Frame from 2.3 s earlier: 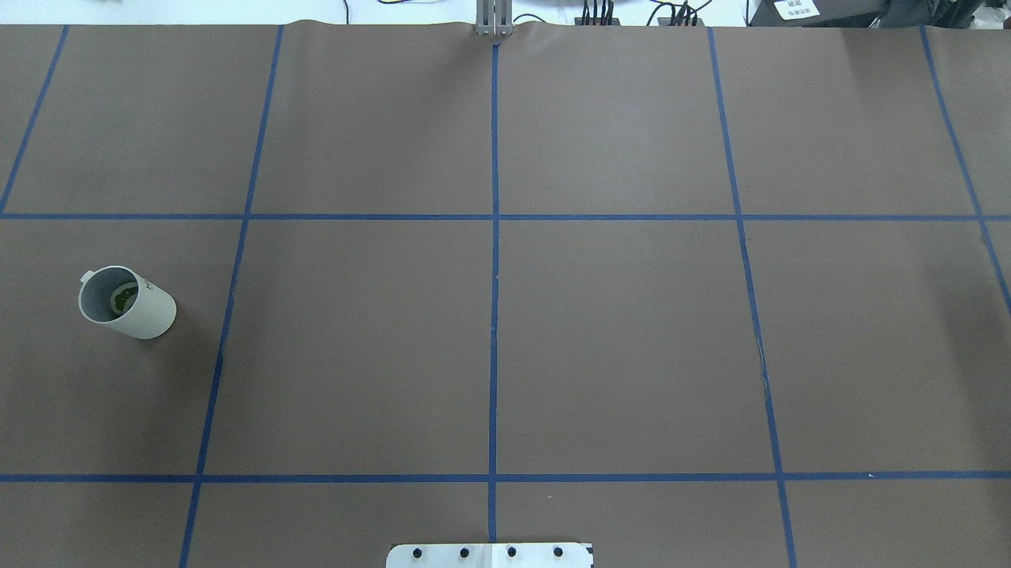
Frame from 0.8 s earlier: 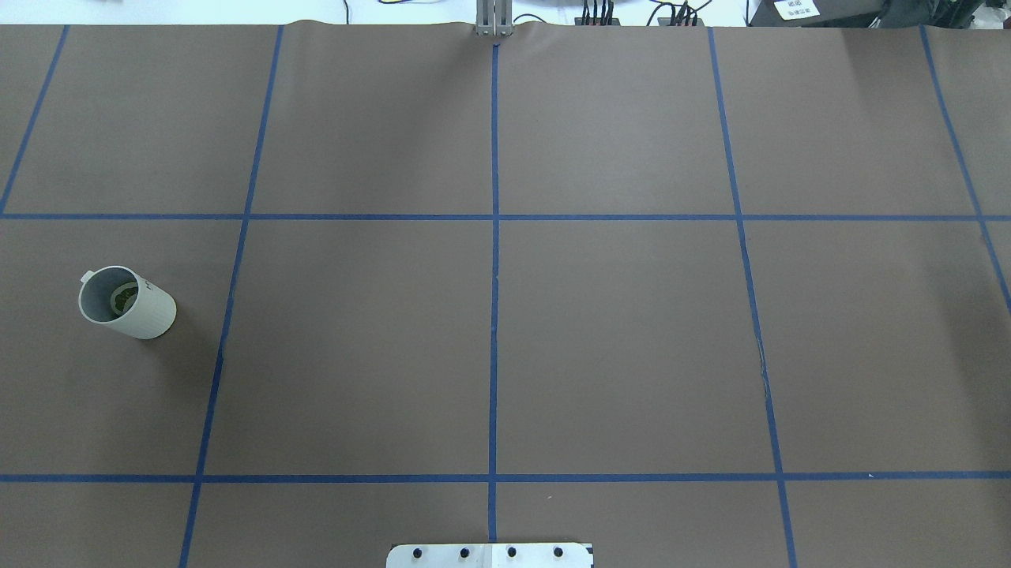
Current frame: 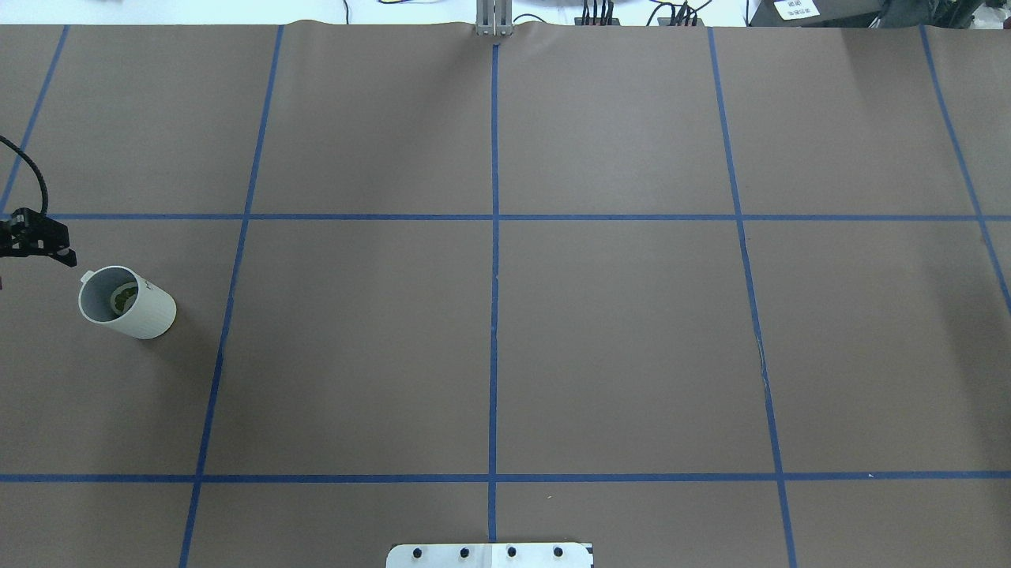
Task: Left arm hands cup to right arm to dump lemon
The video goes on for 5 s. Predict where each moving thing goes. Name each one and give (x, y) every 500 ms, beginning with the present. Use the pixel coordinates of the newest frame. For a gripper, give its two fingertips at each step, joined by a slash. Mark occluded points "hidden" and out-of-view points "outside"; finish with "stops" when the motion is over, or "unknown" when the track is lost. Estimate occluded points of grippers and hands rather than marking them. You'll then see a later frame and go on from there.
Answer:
white mug: (130, 303) (130, 303) (130, 303) (130, 303) (132, 297) (174, 230) (221, 153) (271, 113) (324, 89) (387, 102) (443, 133)
lemon slice: (125, 298) (125, 298) (125, 298) (125, 298) (129, 291) (169, 224) (214, 149) (265, 109) hidden hidden hidden
robot's left gripper: (4, 282)/(73, 261) (31, 301)/(99, 280) (64, 311)/(125, 293) (85, 311)/(113, 303) (96, 303)/(98, 303) (92, 252)/(95, 250) (180, 164)/(182, 162) (246, 111)/(248, 110) (296, 99)/(298, 97) (362, 111)/(364, 109) (427, 147)/(429, 145)
robot's right gripper: outside outside outside outside outside outside outside (877, 108)/(919, 80) (679, 149)/(723, 113) (540, 217)/(584, 174) (515, 227)/(561, 184)

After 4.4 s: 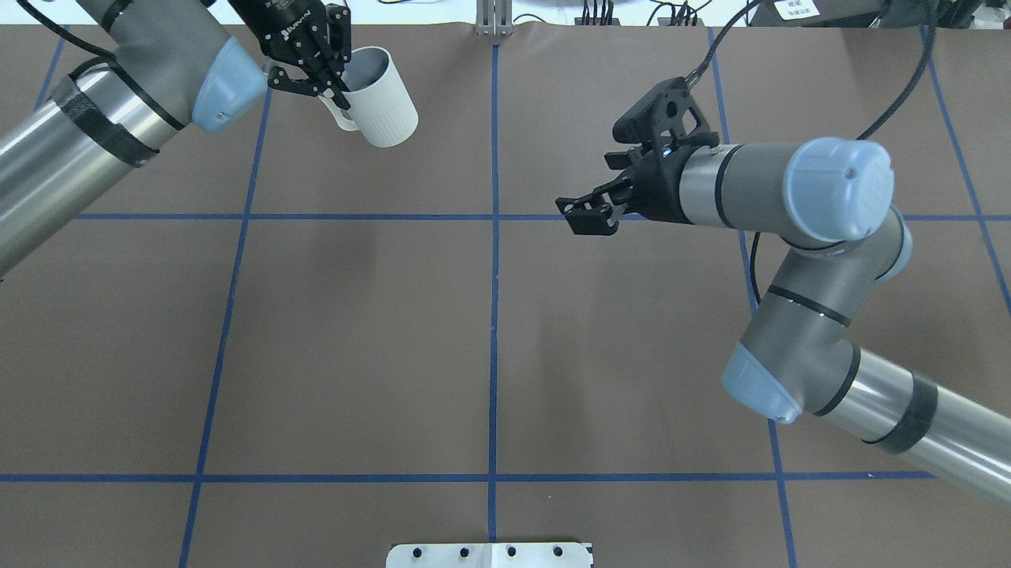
white mug: (376, 96) (432, 127) (485, 156) (503, 178) (513, 185) (518, 188) (517, 190) (517, 193) (600, 178) (743, 151) (900, 166)
robot's left gripper: (348, 107)/(350, 105) (415, 139)/(417, 137) (452, 165)/(454, 163) (470, 187)/(472, 185) (479, 196)/(481, 194) (486, 203)/(488, 202) (487, 209)/(490, 207) (470, 219)/(508, 190) (440, 188)/(497, 142) (410, 155)/(463, 113) (397, 151)/(450, 110)
robot's right gripper: (558, 206)/(603, 164) (517, 228)/(563, 185) (508, 228)/(555, 185) (508, 226)/(556, 183) (504, 230)/(553, 188) (502, 232)/(551, 191) (497, 231)/(544, 192) (496, 234)/(542, 199) (528, 223)/(575, 190) (690, 183)/(740, 155) (864, 198)/(922, 173)

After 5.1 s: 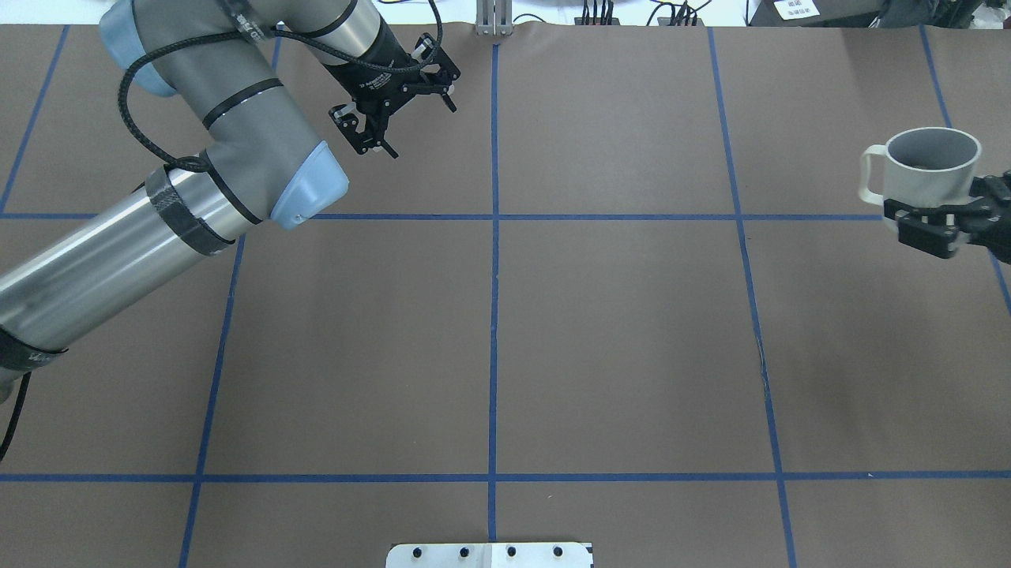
robot's left gripper: (396, 151)/(448, 110) (390, 150)/(442, 109) (388, 144)/(440, 102) (354, 126)/(410, 93) (303, 128)/(363, 110) (287, 125)/(348, 113) (287, 126)/(348, 113) (287, 126)/(348, 114) (284, 130)/(344, 117) (280, 134)/(340, 122) (278, 140)/(339, 127)
robot's right gripper: (887, 204)/(945, 179) outside outside outside outside outside outside outside outside outside outside

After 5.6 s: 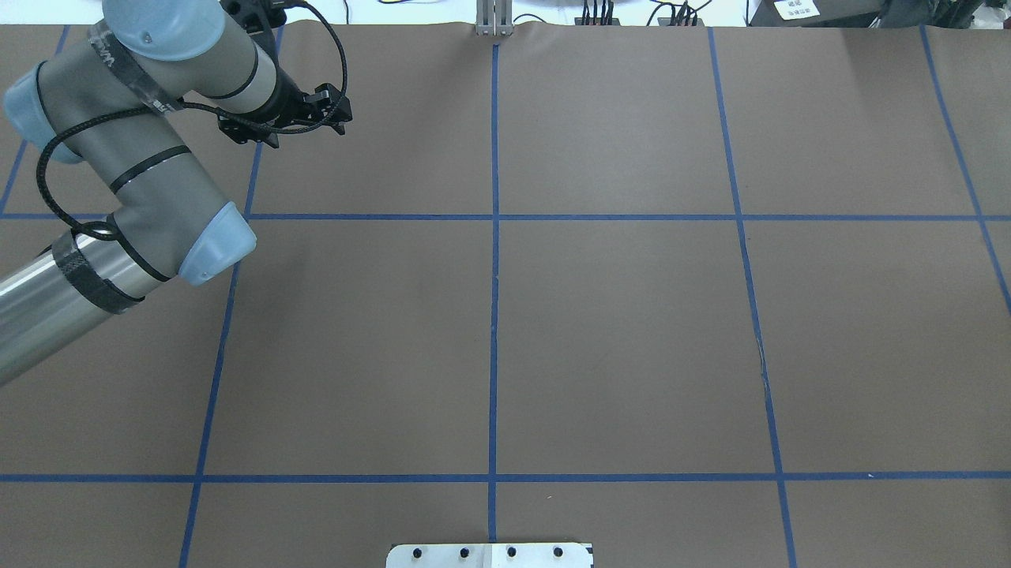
robot's left gripper: (279, 140)/(339, 128) (279, 140)/(339, 129) (280, 140)/(340, 128) (279, 140)/(339, 129) (281, 141)/(341, 130) (285, 143)/(346, 132) (290, 146)/(350, 136) (291, 146)/(351, 136) (291, 146)/(351, 136) (296, 152)/(355, 143) (298, 152)/(358, 144)

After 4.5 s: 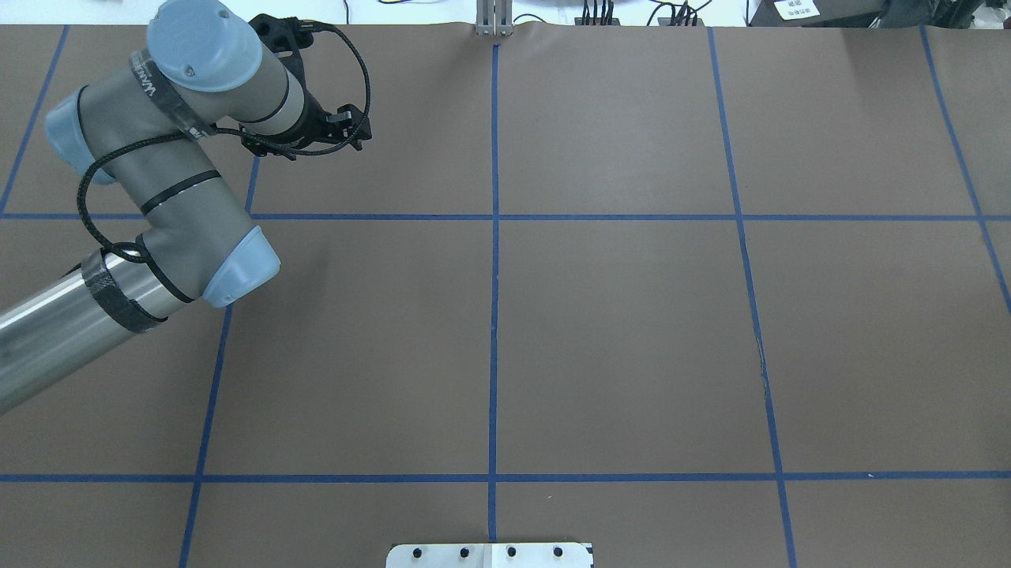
white mug: hidden hidden hidden hidden hidden hidden hidden (926, 39) (747, 63) (643, 122) (597, 142)
robot's left gripper: (296, 152)/(356, 143) (298, 153)/(358, 144) (301, 152)/(360, 144) (303, 153)/(363, 145) (304, 157)/(363, 149) (303, 157)/(363, 148) (302, 160)/(362, 151) (302, 162)/(361, 153) (319, 167)/(379, 156) (362, 154)/(421, 126) (404, 142)/(454, 97)
robot's right gripper: outside outside outside outside outside outside outside (904, 69)/(962, 56) (717, 96)/(770, 75) (614, 152)/(666, 130) (563, 177)/(617, 154)

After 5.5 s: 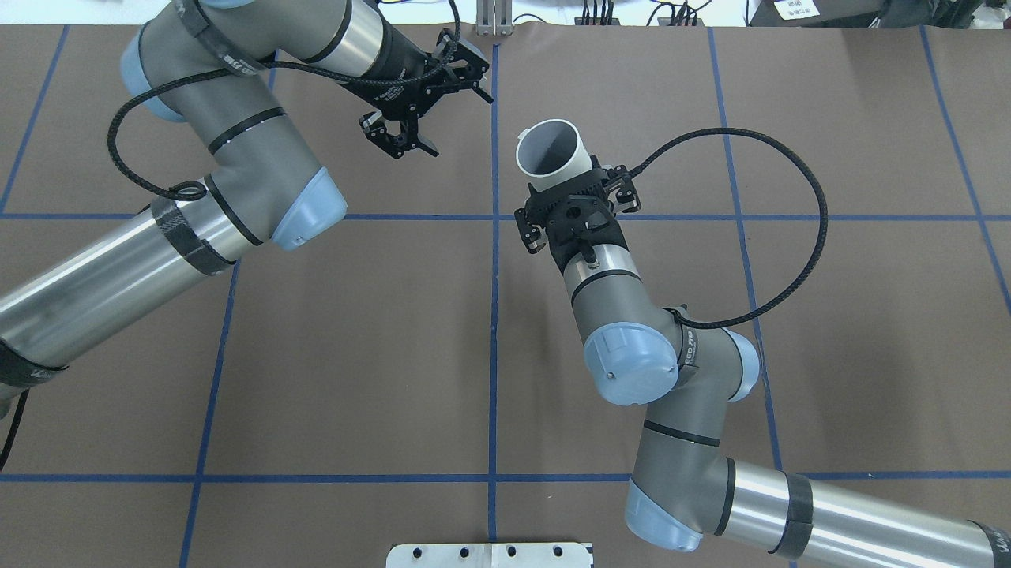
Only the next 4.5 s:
white mug: (554, 159) (550, 158) (545, 155) (541, 155) (540, 157) (542, 157) (545, 157) (511, 129) (459, 90) (406, 50)
robot's left gripper: (435, 147)/(485, 100) (454, 160)/(505, 115) (469, 178)/(517, 138) (489, 185)/(527, 155) (495, 182)/(521, 162) (498, 180)/(519, 164) (519, 181)/(523, 178) (510, 171)/(514, 168) (458, 119)/(461, 117) (377, 64)/(379, 62)
robot's right gripper: (536, 186)/(591, 162) (535, 187)/(588, 161) (531, 184)/(583, 156) (525, 185)/(577, 158) (524, 187)/(576, 160) (524, 188)/(577, 160) (524, 188)/(579, 160) (525, 193)/(584, 163) (525, 192)/(583, 162) (528, 158)/(590, 128)

